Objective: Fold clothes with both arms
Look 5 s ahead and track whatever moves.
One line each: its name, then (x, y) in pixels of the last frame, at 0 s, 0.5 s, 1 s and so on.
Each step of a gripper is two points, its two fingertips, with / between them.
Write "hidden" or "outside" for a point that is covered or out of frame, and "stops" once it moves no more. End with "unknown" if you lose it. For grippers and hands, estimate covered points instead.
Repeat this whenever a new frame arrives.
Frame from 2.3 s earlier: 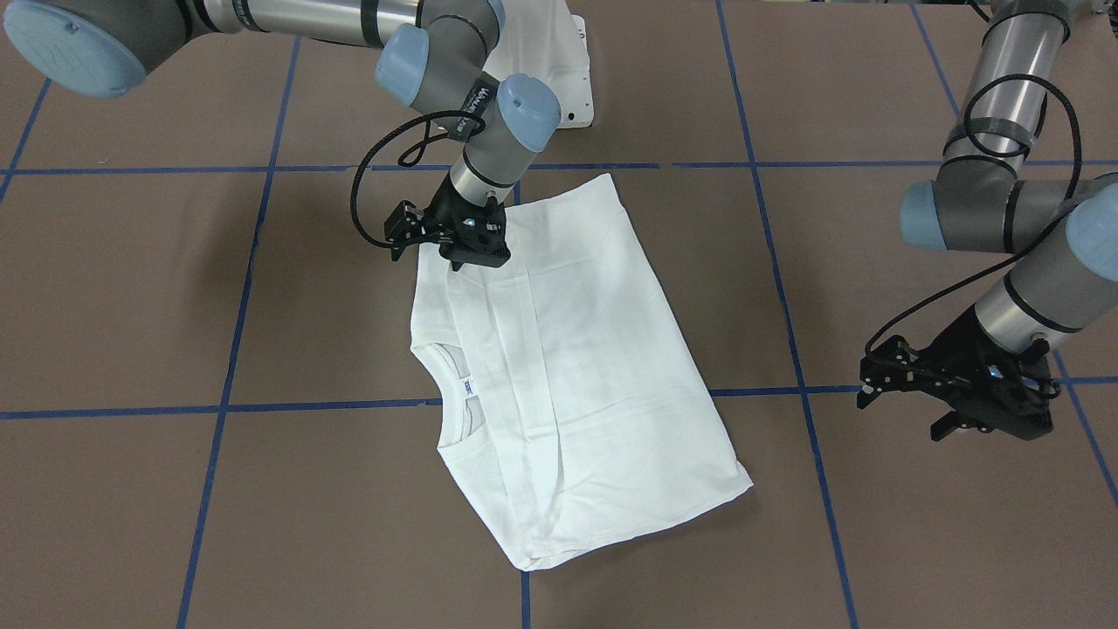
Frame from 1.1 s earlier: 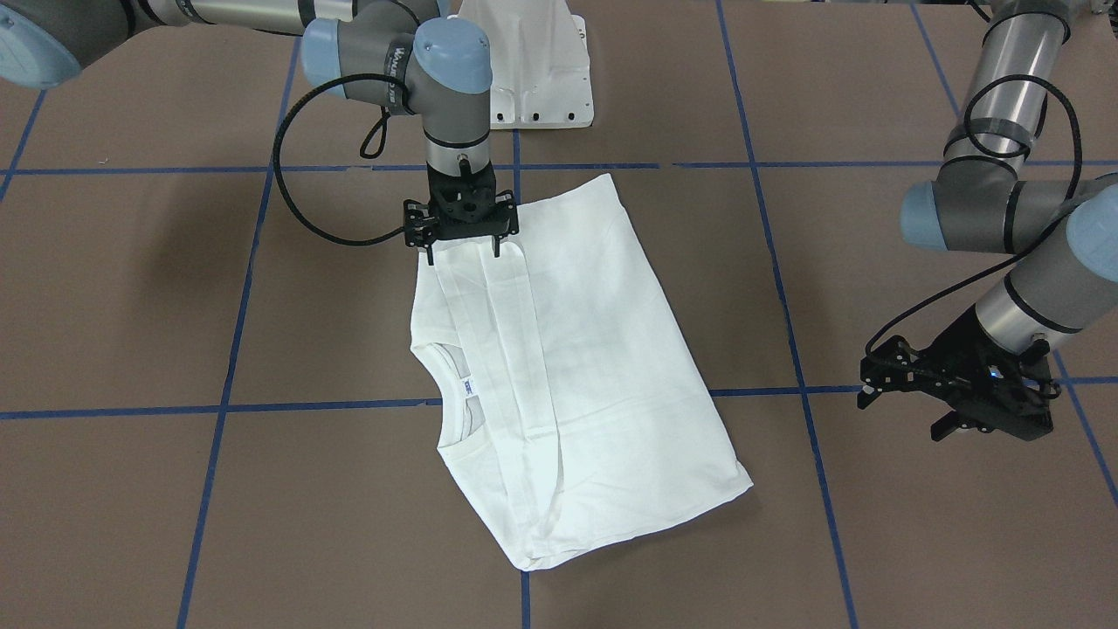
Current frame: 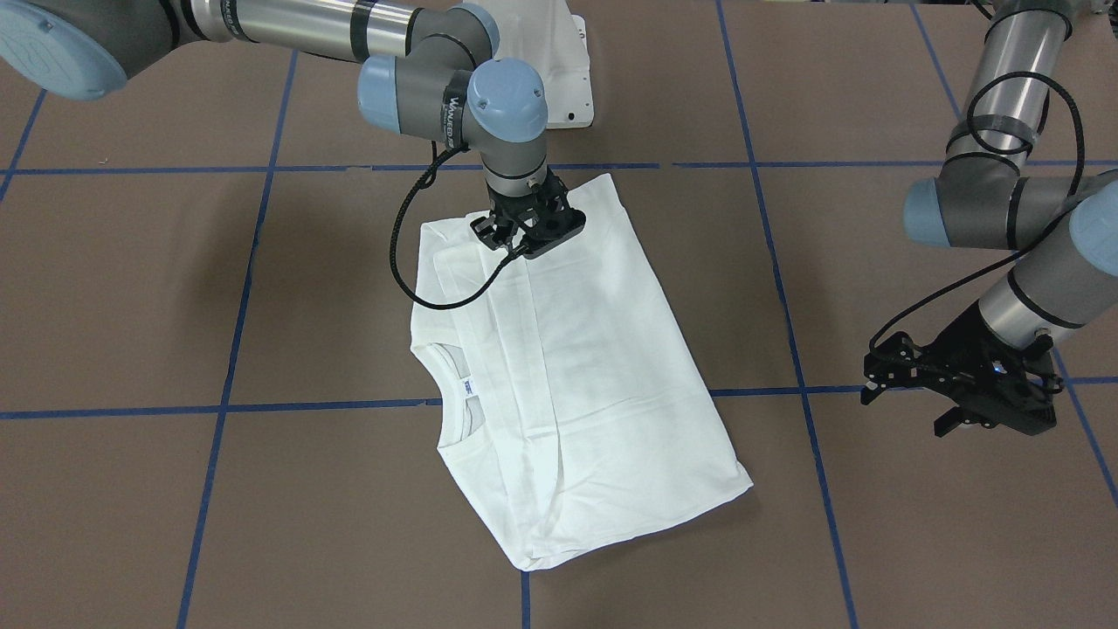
robot's right gripper: (540, 233)/(510, 250) (523, 237)/(504, 248) (523, 243)/(506, 254) (529, 245)/(511, 256) (521, 245)/(509, 252) (509, 244)/(509, 244) (472, 232)/(472, 232) (443, 232)/(437, 235) (475, 255)/(429, 272) (545, 323)/(484, 339) (564, 364)/(508, 376)

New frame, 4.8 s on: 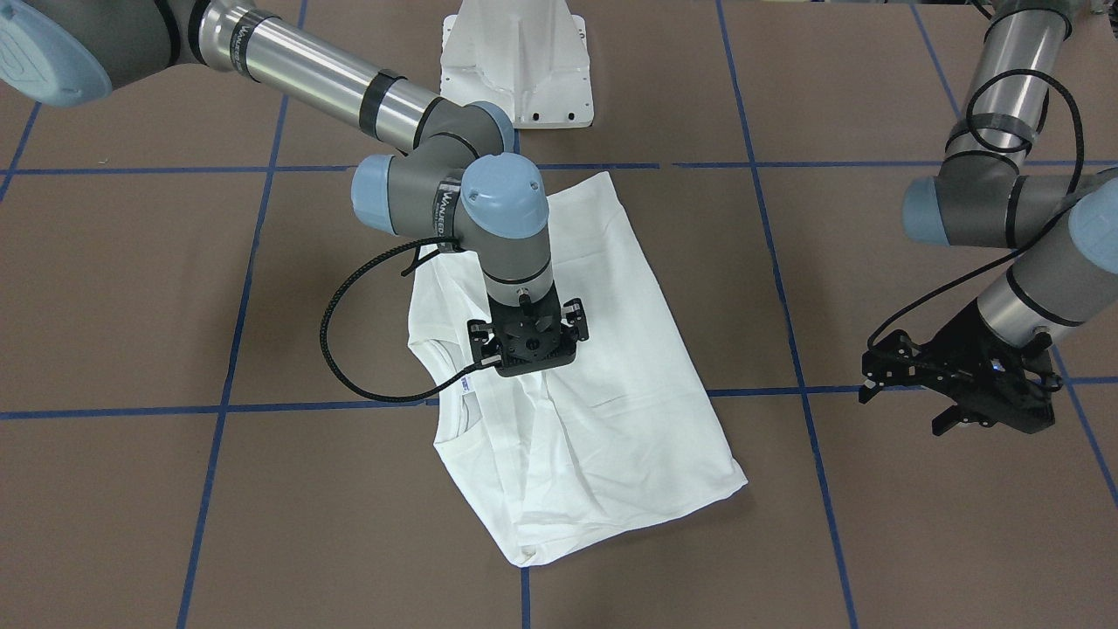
robot's left gripper: (930, 429)/(863, 399) (931, 429)/(863, 399) (931, 429)/(863, 399) (931, 429)/(863, 399) (931, 429)/(863, 398) (931, 429)/(863, 398) (930, 428)/(862, 398) (870, 367)/(808, 344) (744, 274)/(691, 256) (673, 222)/(623, 214) (639, 202)/(590, 198)
robot's right gripper: (564, 354)/(504, 368) (550, 377)/(520, 383) (535, 383)/(535, 383) (532, 387)/(532, 387) (503, 410)/(502, 410) (482, 418)/(482, 418) (485, 422)/(452, 426) (447, 387)/(380, 397) (374, 327)/(309, 335) (371, 302)/(308, 308) (373, 300)/(311, 306)

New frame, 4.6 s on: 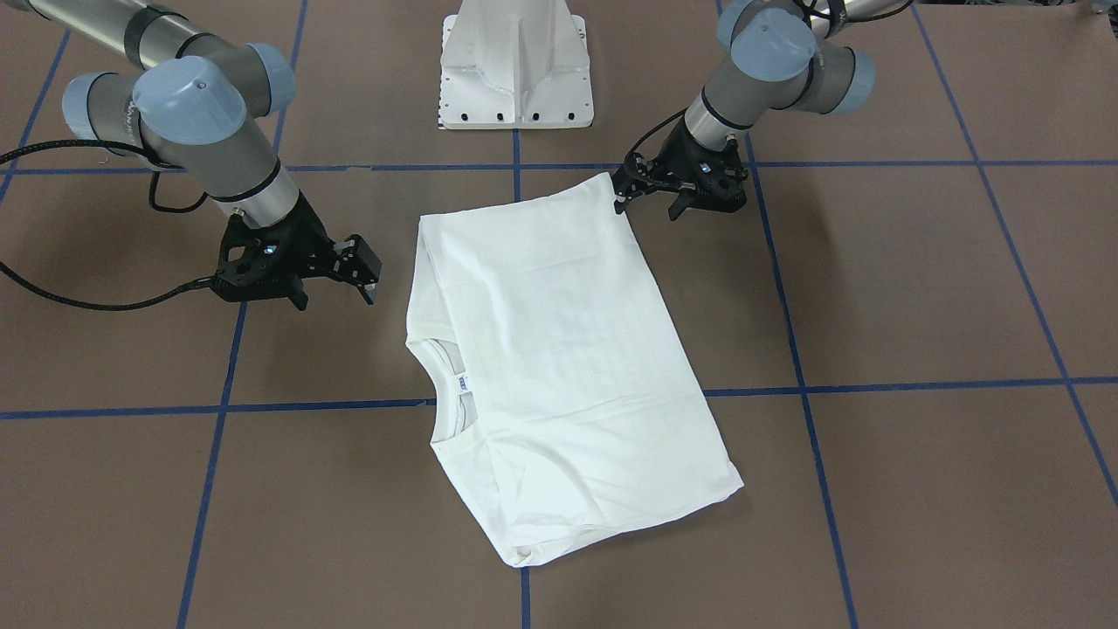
robot's left gripper: (669, 219)/(619, 212) (637, 201)/(588, 197) (622, 200)/(577, 198) (615, 203)/(578, 201) (616, 201)/(579, 200) (614, 199)/(579, 198) (613, 200)/(581, 199) (596, 199)/(595, 199) stops
robot's right gripper: (372, 301)/(309, 307) (373, 300)/(311, 306) (375, 299)/(312, 305) (376, 299)/(313, 305) (376, 298)/(313, 304) (376, 298)/(314, 304) (377, 297)/(314, 304) (385, 292)/(323, 297) (432, 254)/(379, 247) (450, 234)/(405, 217) (449, 231)/(407, 212)

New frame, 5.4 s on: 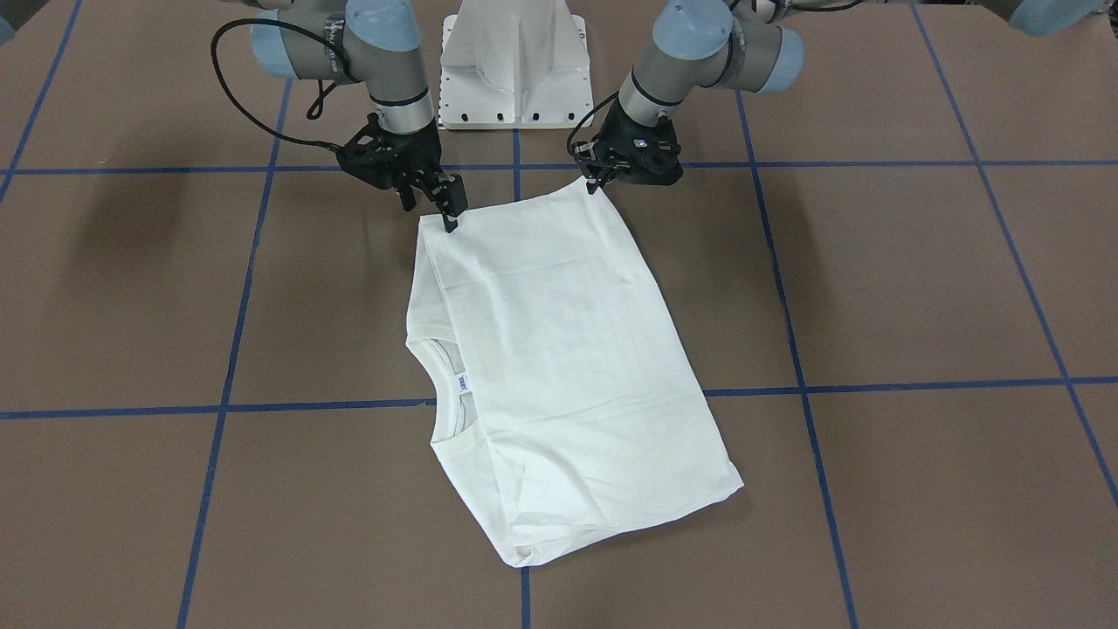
white T-shirt: (562, 376) (562, 376) (562, 376) (562, 376) (556, 363) (544, 326) (531, 284) (519, 250) (522, 282) (525, 314) (530, 335)
robot's left gripper: (591, 191)/(590, 191) (591, 191)/(590, 191) (591, 192)/(590, 192) (590, 191)/(589, 190) (591, 173)/(590, 173) (596, 143)/(595, 143) (605, 96)/(604, 96) (611, 134)/(610, 134) (630, 222)/(629, 222) (635, 307)/(633, 307) (645, 355)/(644, 355)
robot's right gripper: (451, 231)/(412, 212) (451, 236)/(421, 221) (446, 240)/(425, 230) (437, 240)/(434, 239) (434, 218)/(432, 217) (431, 150)/(428, 149) (427, 89)/(423, 88) (431, 113)/(428, 112) (448, 202)/(444, 201) (466, 301)/(462, 299) (473, 368)/(470, 366)

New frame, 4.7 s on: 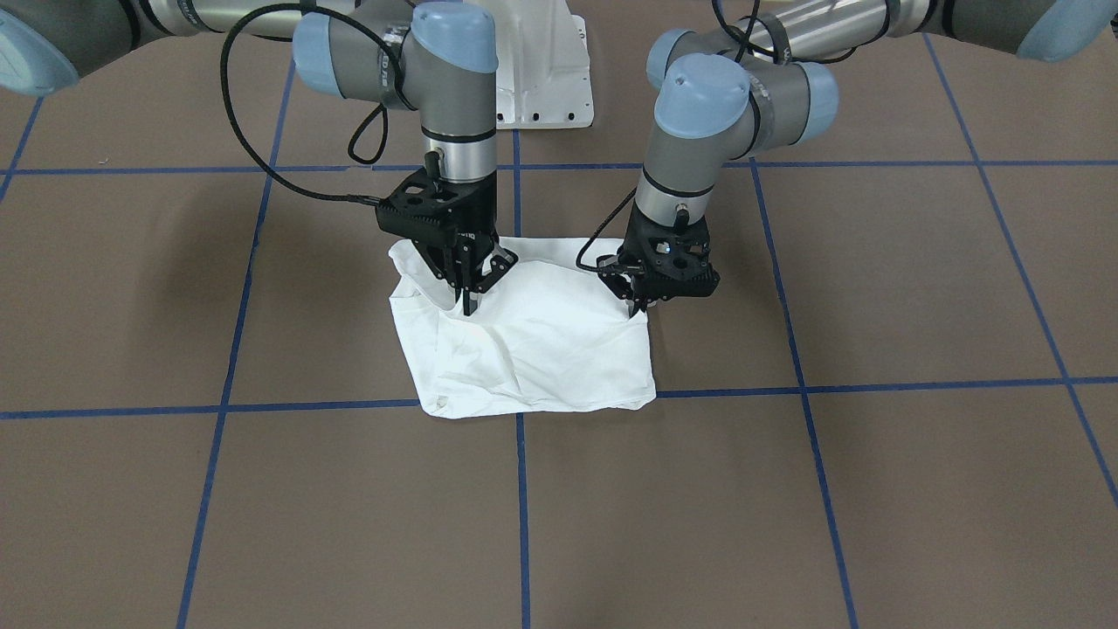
white T-shirt: (526, 327) (532, 341) (538, 351) (543, 360) stops
robot's left gripper: (639, 331)/(638, 331) (644, 361)/(643, 361) (646, 376)/(645, 376) (671, 389)/(643, 386) (693, 375)/(628, 365) (695, 375)/(630, 359) (739, 389)/(673, 365) (754, 394)/(686, 369) stops
robot's right gripper: (473, 335)/(470, 334) (471, 373)/(468, 372) (471, 373)/(467, 371) (459, 383)/(441, 376) (448, 380)/(386, 358) (475, 388)/(411, 369) (511, 398)/(449, 383) (497, 395)/(444, 375) (490, 385)/(443, 354) (482, 382)/(450, 357) (463, 378)/(463, 377)

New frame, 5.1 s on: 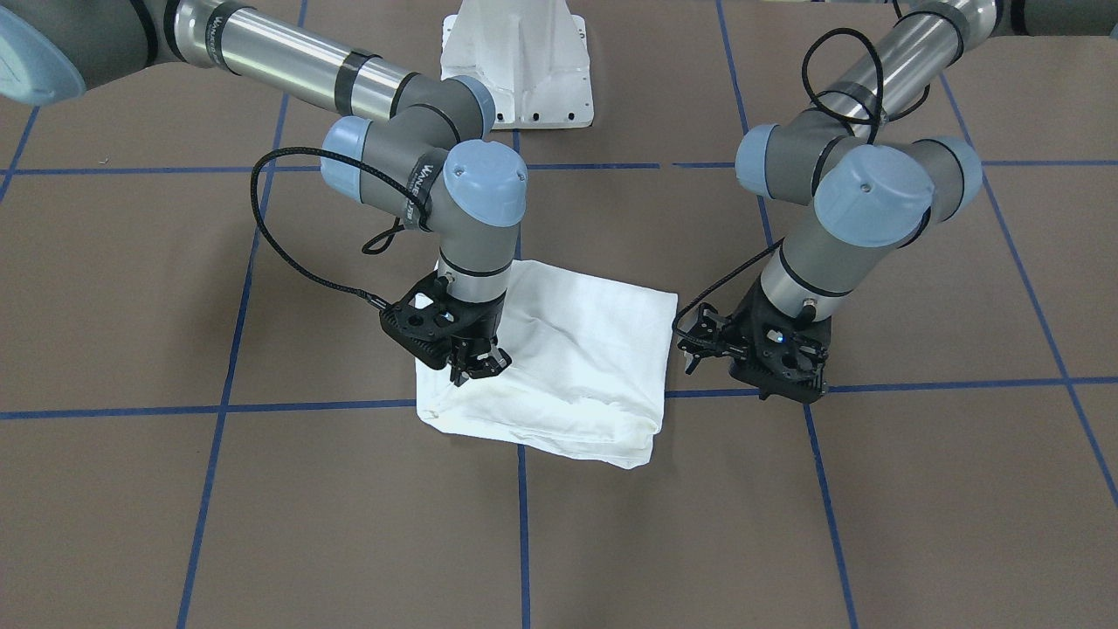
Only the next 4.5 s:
white T-shirt: (545, 360) (542, 364) (539, 368) (537, 370) (535, 374) (533, 383) (531, 391) (529, 399) stops
robot's left gripper: (758, 393)/(691, 370) (758, 393)/(691, 369) (758, 393)/(691, 368) (758, 392)/(691, 368) (763, 391)/(696, 367) (764, 392)/(697, 367) (762, 391)/(695, 366) (761, 388)/(694, 363) (800, 388)/(730, 362) (959, 368)/(877, 335)
robot's right gripper: (461, 381)/(460, 380) (452, 417)/(451, 416) (466, 438)/(448, 426) (493, 427)/(434, 396) (517, 369)/(456, 349) (520, 359)/(459, 346) (506, 405)/(444, 393) (503, 463)/(436, 452) (433, 454)/(354, 451) (175, 378)/(75, 393)

